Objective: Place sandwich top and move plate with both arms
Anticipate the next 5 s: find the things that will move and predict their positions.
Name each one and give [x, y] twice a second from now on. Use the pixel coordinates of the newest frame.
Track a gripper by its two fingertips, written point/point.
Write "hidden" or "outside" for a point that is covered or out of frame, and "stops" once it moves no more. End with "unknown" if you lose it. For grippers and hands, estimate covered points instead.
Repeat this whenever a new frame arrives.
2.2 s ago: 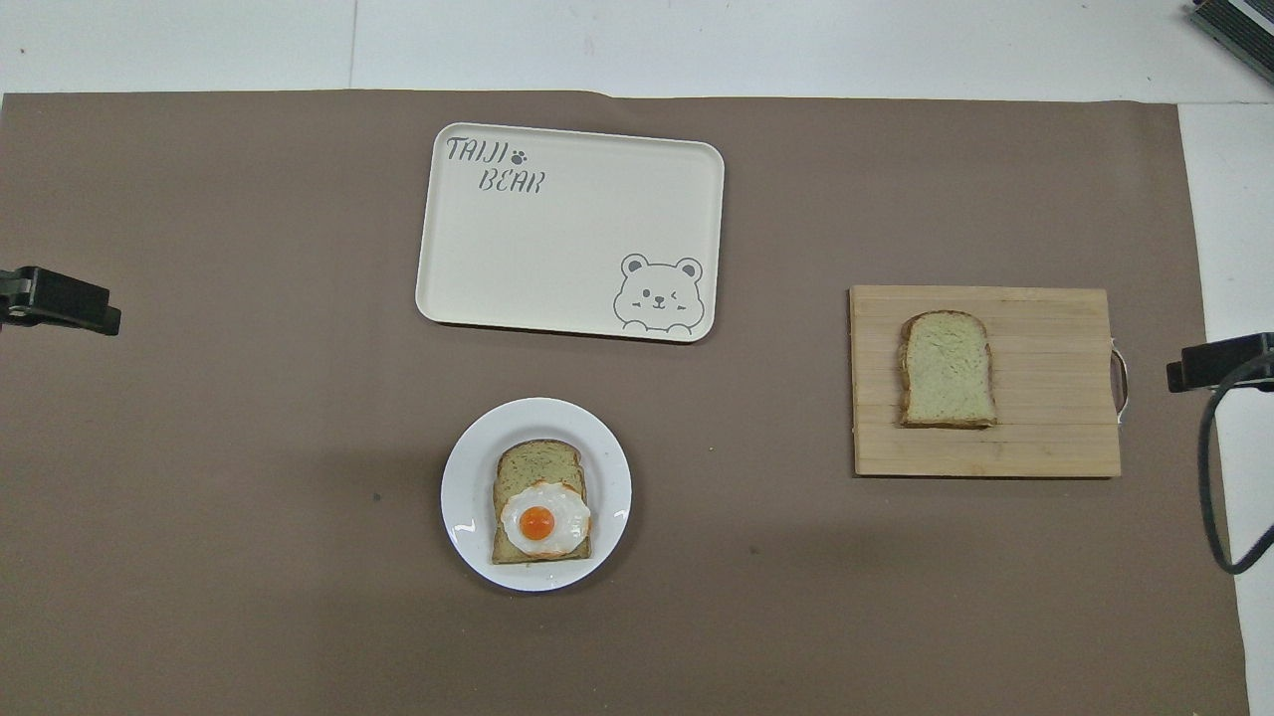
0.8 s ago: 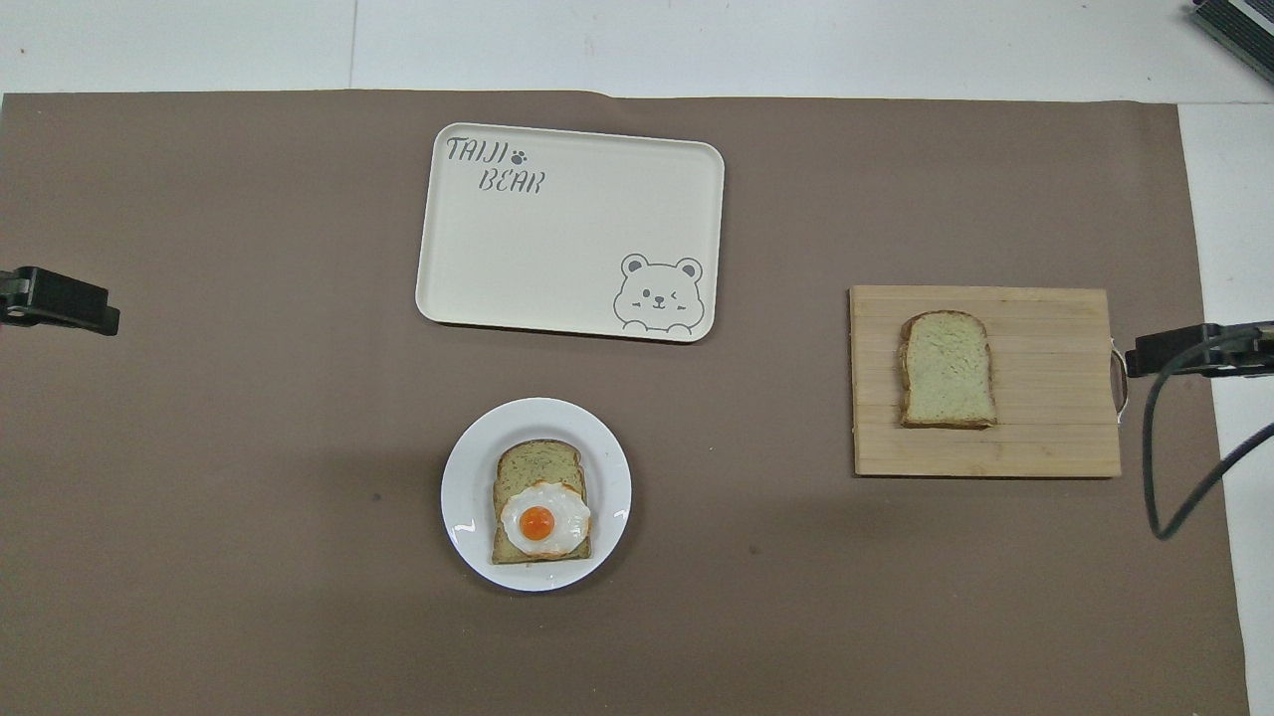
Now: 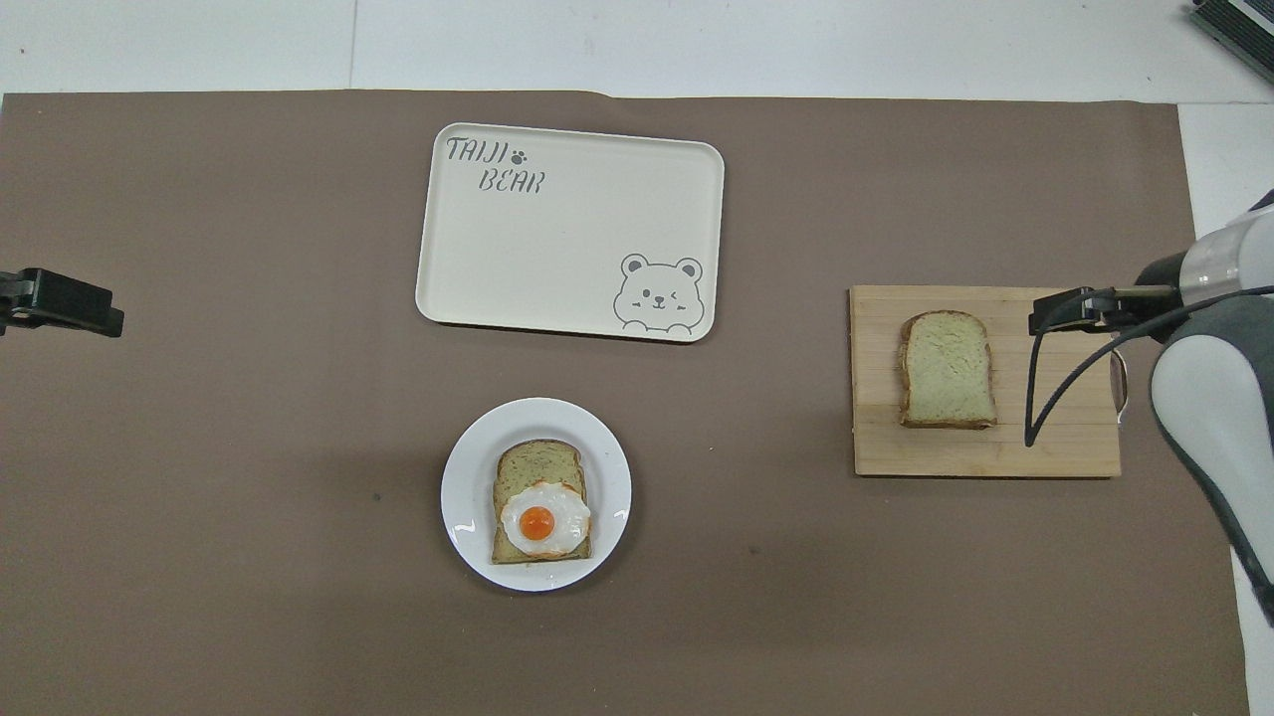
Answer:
plain bread slice: [948, 370] [948, 370] [948, 370] [948, 370] [948, 370] [946, 362] [958, 357] [887, 370] [720, 402] [607, 447] [537, 485]
robot's left gripper: [107, 323]/outside [135, 341]/[31, 342] [166, 351]/[69, 353] [196, 363]/[107, 365] [228, 381]/[151, 378] [238, 388]/[163, 386] [249, 386]/[178, 385] [244, 393]/[177, 390] [282, 424]/[219, 416] [360, 462]/[307, 449] [403, 479]/[356, 463]
robot's right gripper: [1122, 327]/[1035, 323] [1057, 320]/[984, 317] [1033, 362]/[970, 358] [1014, 373]/[962, 369] [987, 375]/[977, 374] [985, 366]/[983, 366] [1004, 351]/[1002, 351] [945, 366]/[943, 366] [755, 402]/[752, 402] [613, 449]/[611, 449] [567, 491]/[564, 491]

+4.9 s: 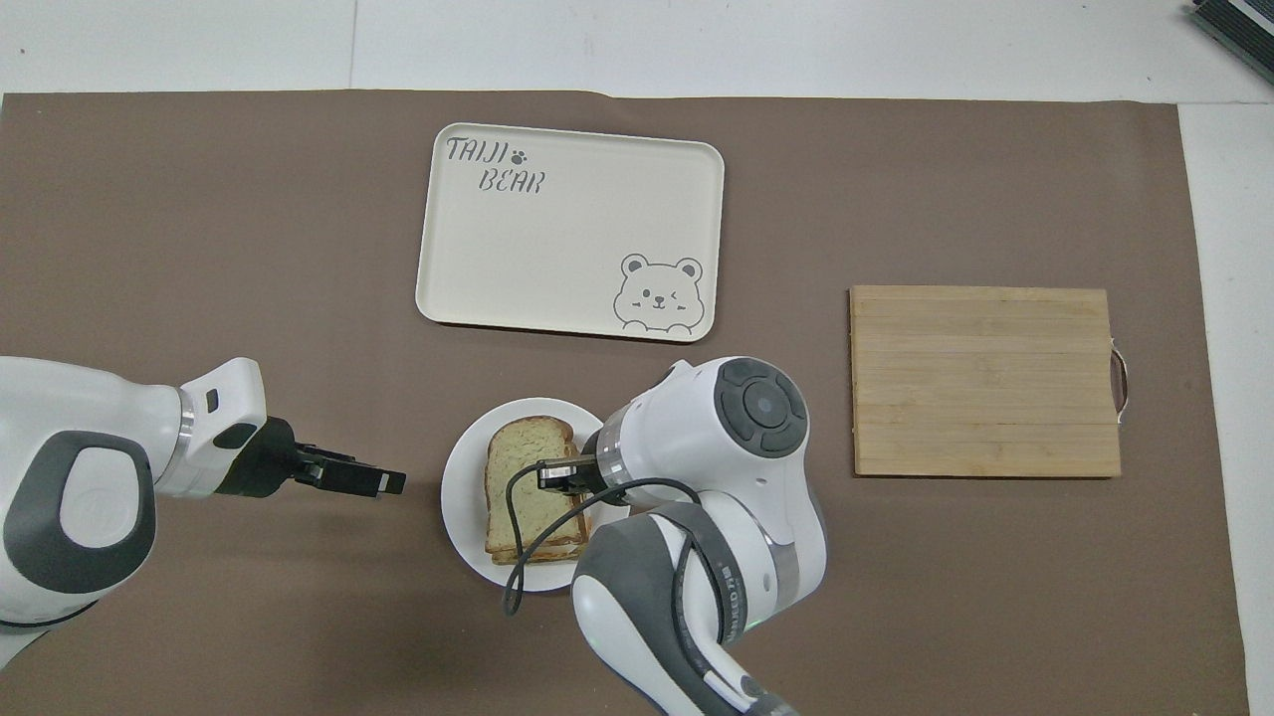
plain bread slice: [535, 483] [541, 491] [541, 491] [541, 491] [543, 494] [549, 500] [535, 443] [536, 355] [548, 266] [565, 218] [571, 230]
white round plate: [535, 493] [535, 493] [535, 493] [536, 494] [539, 497] [543, 501] [531, 447] [532, 360] [544, 272] [560, 224] [564, 237]
bread slice with egg: [541, 501] [541, 501] [541, 501] [541, 501] [543, 503] [548, 509] [535, 456] [536, 370] [548, 283] [566, 237] [571, 247]
fried egg: hidden hidden hidden hidden hidden hidden [535, 445] [542, 385] [554, 296] [572, 250] [577, 260]
robot's left gripper: [398, 479]/[350, 464] [416, 481]/[370, 465] [467, 496]/[426, 484] [476, 506]/[450, 498] [476, 503]/[471, 501] [480, 508]/[477, 507] [461, 464]/[459, 464] [460, 369]/[458, 370] [474, 273]/[472, 275] [494, 244]/[491, 246] [500, 251]/[497, 253]
robot's right gripper: [571, 484]/[569, 484] [590, 483]/[570, 484] [726, 386]/[654, 385] [897, 333]/[816, 324] [1079, 328]/[987, 311] [1245, 341]/[1132, 323] outside/[1192, 353] outside/[1162, 371] outside/[1162, 369] stops

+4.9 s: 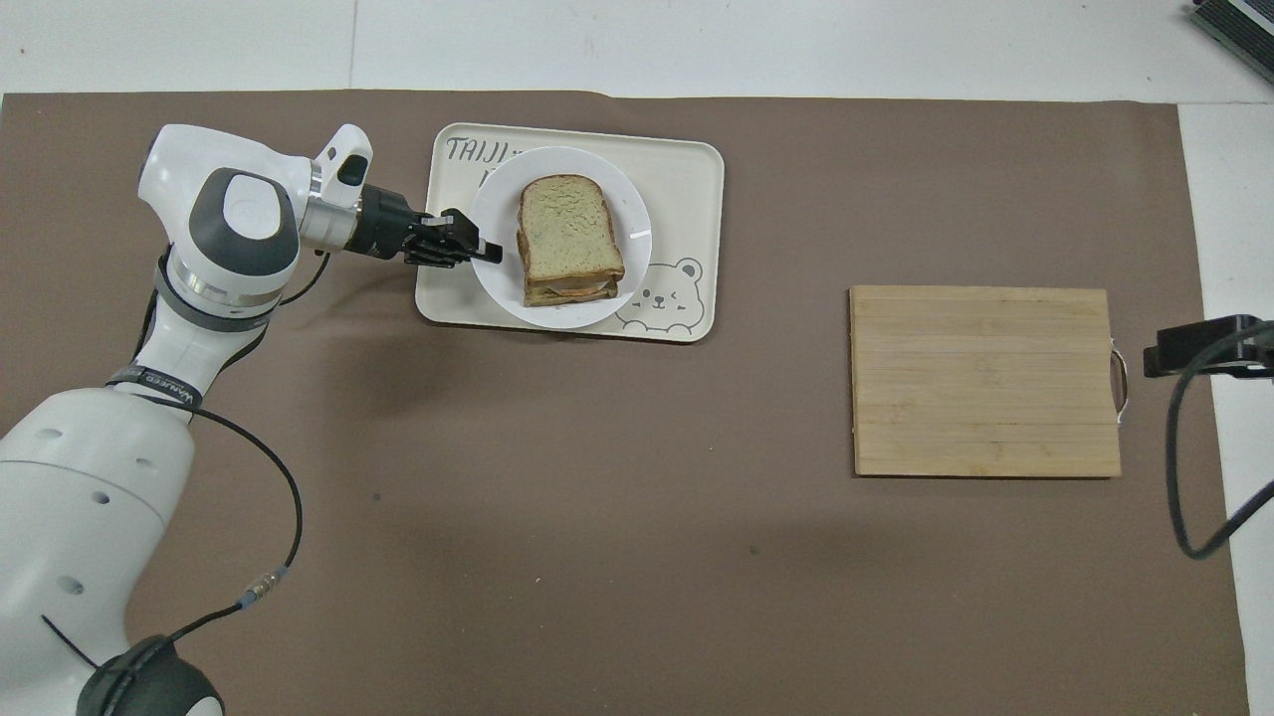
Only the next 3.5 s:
robot's left gripper: [497, 253]/[494, 255] [516, 248]/[496, 257] [476, 231]/[430, 247] [410, 208]/[346, 225] [274, 238]/[181, 238] [155, 303]/[47, 303] [107, 351]/outside [85, 351]/outside

